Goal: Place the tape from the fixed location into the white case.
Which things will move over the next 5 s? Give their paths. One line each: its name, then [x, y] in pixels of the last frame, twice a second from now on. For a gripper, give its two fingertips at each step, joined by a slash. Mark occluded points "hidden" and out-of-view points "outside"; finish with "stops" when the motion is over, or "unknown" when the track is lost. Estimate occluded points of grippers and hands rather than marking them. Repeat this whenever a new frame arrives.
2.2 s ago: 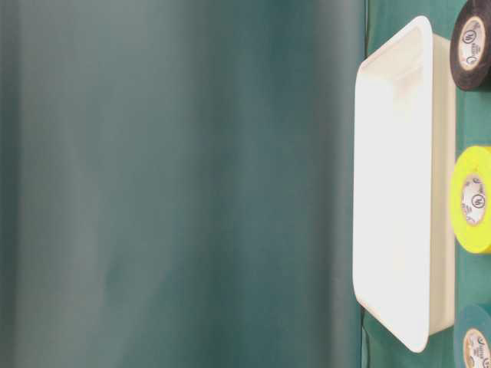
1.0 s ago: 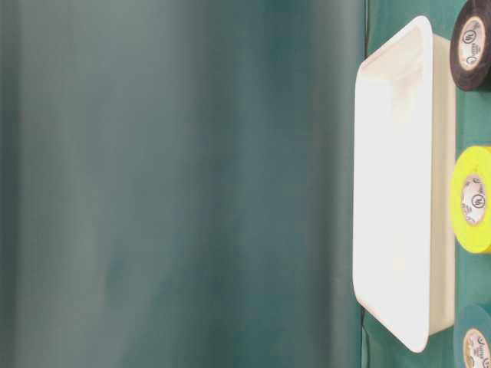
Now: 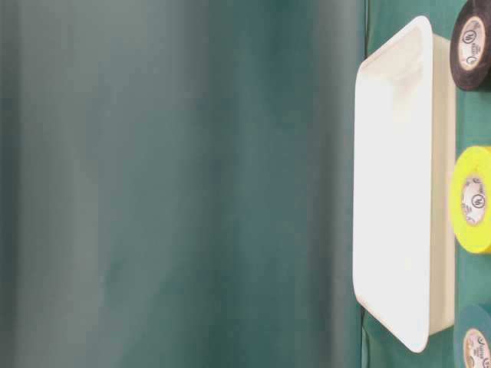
robot's left gripper: outside outside outside [119, 293]/[89, 305] [114, 140]/[86, 115] [119, 56]/[97, 13] [157, 55]/[145, 13] [215, 60]/[218, 27] [202, 53]/[203, 31] [195, 48]/[196, 27] [189, 33]/[199, 30]

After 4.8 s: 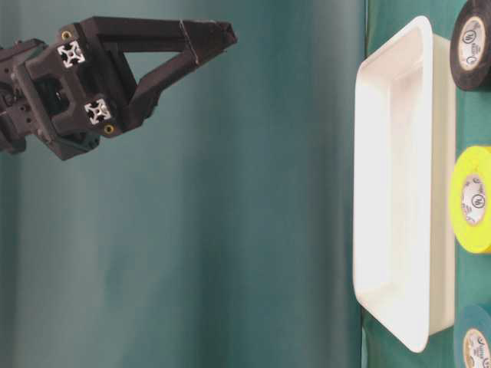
black tape roll: [477, 43] [477, 43] [477, 43] [477, 43] [477, 43] [477, 43] [477, 43] [477, 44] [476, 51] [475, 52] [458, 52]
robot's left gripper: [193, 40]/[198, 27] [188, 17]/[207, 32] [192, 14]/[214, 32] [264, 17]/[305, 37] [332, 35]/[387, 57] [414, 44]/[480, 73] [455, 38]/outside [456, 39]/outside [477, 57]/outside [476, 56]/outside [469, 56]/[485, 65]

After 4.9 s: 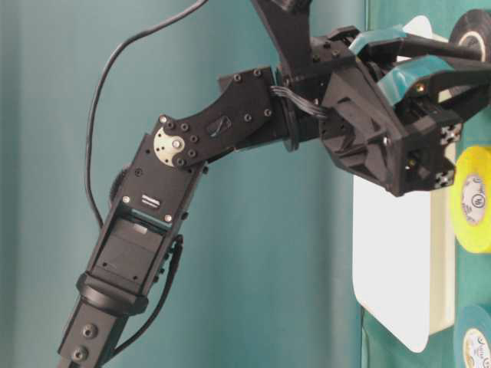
black tape roll: [475, 54] [365, 44] [277, 54] [182, 44] [151, 44] [150, 46] [155, 59] [161, 75] [169, 97] [182, 143] [187, 179]
robot's left gripper: [474, 56]/[489, 65] [348, 46]/[360, 53] [256, 55]/[263, 62] [152, 39]/[155, 44] [120, 42]/[122, 48] [120, 43]/[122, 48] [137, 72]/[138, 75] [144, 90]/[146, 92] [144, 89]/[145, 91] [169, 129]/[170, 131] [166, 177]/[167, 179]

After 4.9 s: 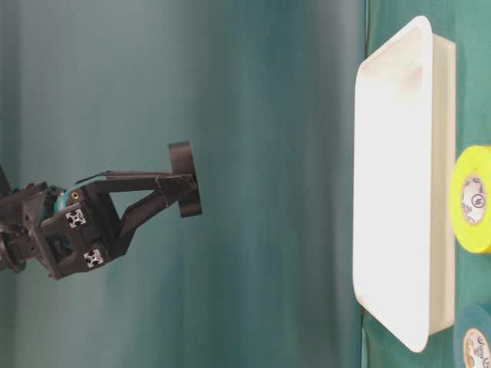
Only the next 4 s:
black tape roll: [185, 179] [200, 179] [256, 186] [332, 196] [374, 199] [382, 199] [410, 198] stops
robot's left gripper: [167, 177]/[168, 179] [167, 174]/[168, 176] [229, 183]/[233, 185] [319, 189]/[326, 190] [370, 192]/[378, 194] [371, 193]/[379, 194] [359, 191]/[394, 198] [351, 193]/[385, 199] [307, 203]/[334, 213]

